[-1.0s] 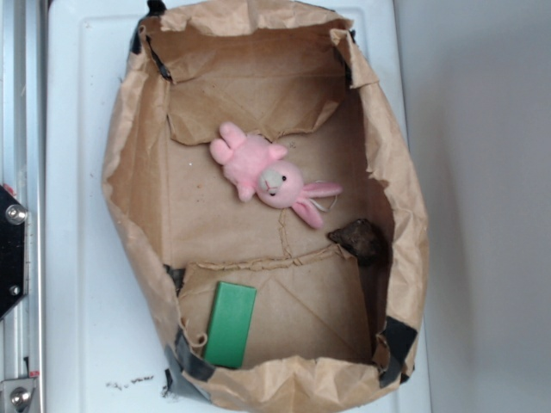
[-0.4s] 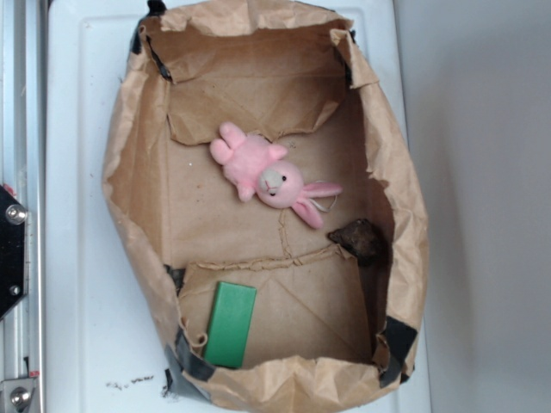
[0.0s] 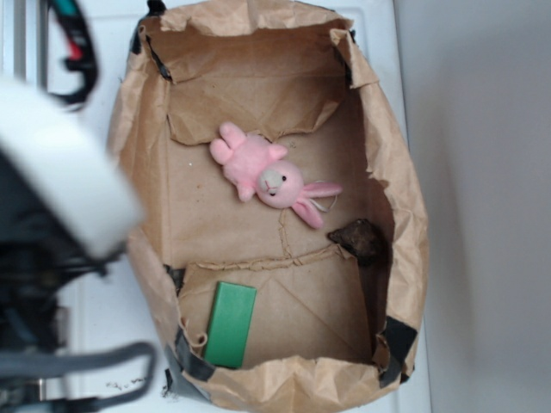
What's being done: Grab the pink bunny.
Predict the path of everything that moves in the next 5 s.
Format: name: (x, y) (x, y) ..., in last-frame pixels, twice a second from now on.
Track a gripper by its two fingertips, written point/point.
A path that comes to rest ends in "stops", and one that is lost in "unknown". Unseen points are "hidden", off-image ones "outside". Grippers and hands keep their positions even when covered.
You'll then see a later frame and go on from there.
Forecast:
pink plush bunny: (269, 174) (269, 174) (269, 174) (269, 174) (269, 174) (269, 174) (269, 173) (271, 172) (276, 170) (276, 169) (232, 160)
black robot gripper: outside (211, 282)/(235, 181) (275, 235)/(308, 140) (288, 224)/(315, 134) (278, 210)/(307, 132) (266, 198)/(297, 133) (263, 201)/(294, 145) (264, 202)/(292, 157) (277, 194)/(294, 166) (279, 191)/(294, 163) (241, 179)/(248, 151)

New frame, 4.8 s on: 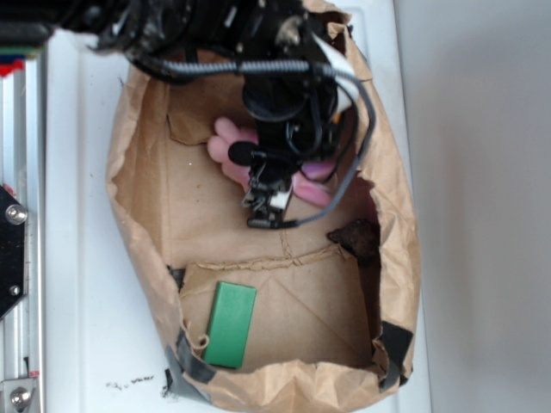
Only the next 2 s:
pink plush bunny: (268, 163) (208, 152) (272, 128) (274, 129) (237, 146)
black robot gripper: (275, 182)/(285, 155) (221, 171)/(225, 141) (295, 152)/(298, 115) (305, 157)/(306, 116) (271, 179)/(271, 133)

